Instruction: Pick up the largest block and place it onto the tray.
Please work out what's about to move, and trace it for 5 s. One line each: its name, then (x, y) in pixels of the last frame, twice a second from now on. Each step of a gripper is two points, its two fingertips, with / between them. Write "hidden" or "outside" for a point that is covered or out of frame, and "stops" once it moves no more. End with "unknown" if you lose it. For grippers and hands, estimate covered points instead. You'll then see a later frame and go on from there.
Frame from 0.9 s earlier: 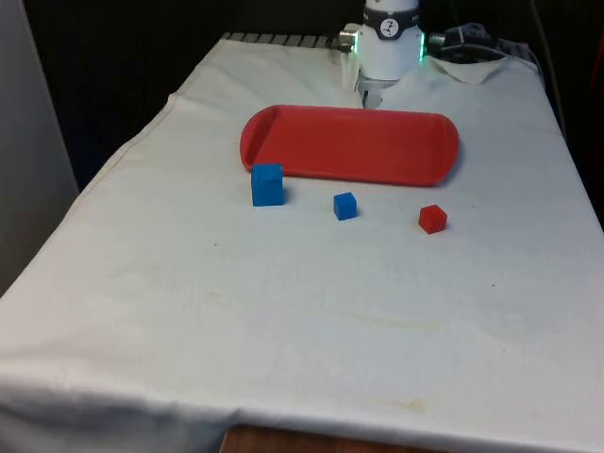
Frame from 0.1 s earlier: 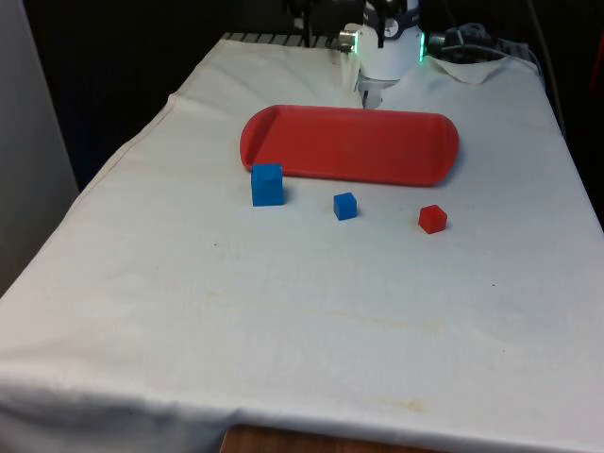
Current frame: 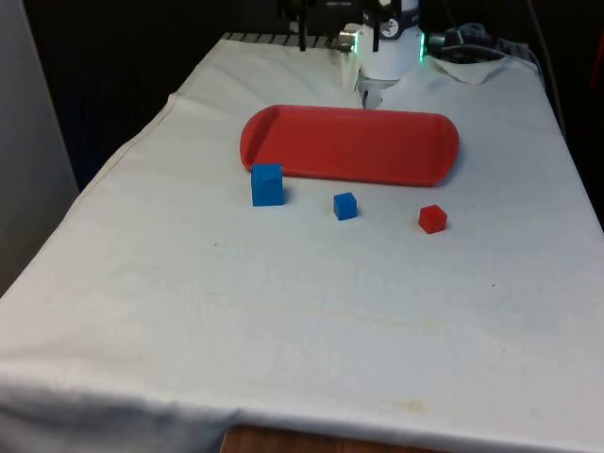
large blue block: (267, 185) (267, 185) (267, 185) (267, 185) (267, 185) (267, 185) (266, 185) (266, 179) (270, 164) (281, 150) (298, 140)
black two-finger gripper: (303, 50)/(376, 51) (275, 83)/(343, 85) (252, 112)/(316, 114) (246, 133)/(308, 136) (239, 154)/(300, 157) (238, 171)/(296, 175) (244, 182)/(287, 186) (248, 179)/(284, 181) (252, 163)/(289, 165) (263, 149)/(300, 152) (280, 140)/(316, 142)

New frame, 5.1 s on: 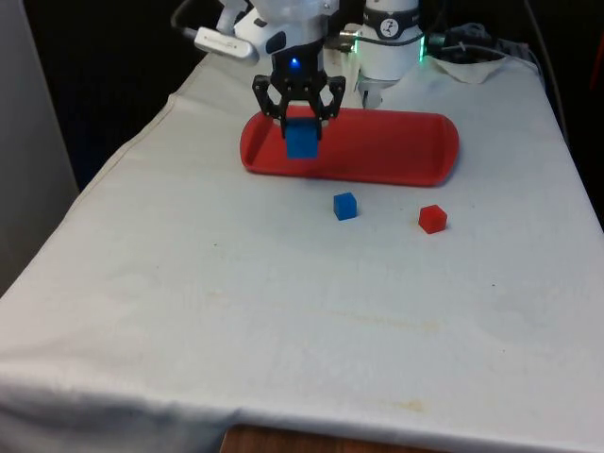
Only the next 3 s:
large blue block: (302, 138) (315, 127) (321, 127) (325, 130) (329, 133) stops
black two-finger gripper: (284, 138)/(320, 140) (298, 127)/(333, 129) (304, 127)/(339, 129) (308, 129)/(342, 132) (313, 132)/(345, 135) (308, 130)/(349, 134) (302, 127)/(354, 133)

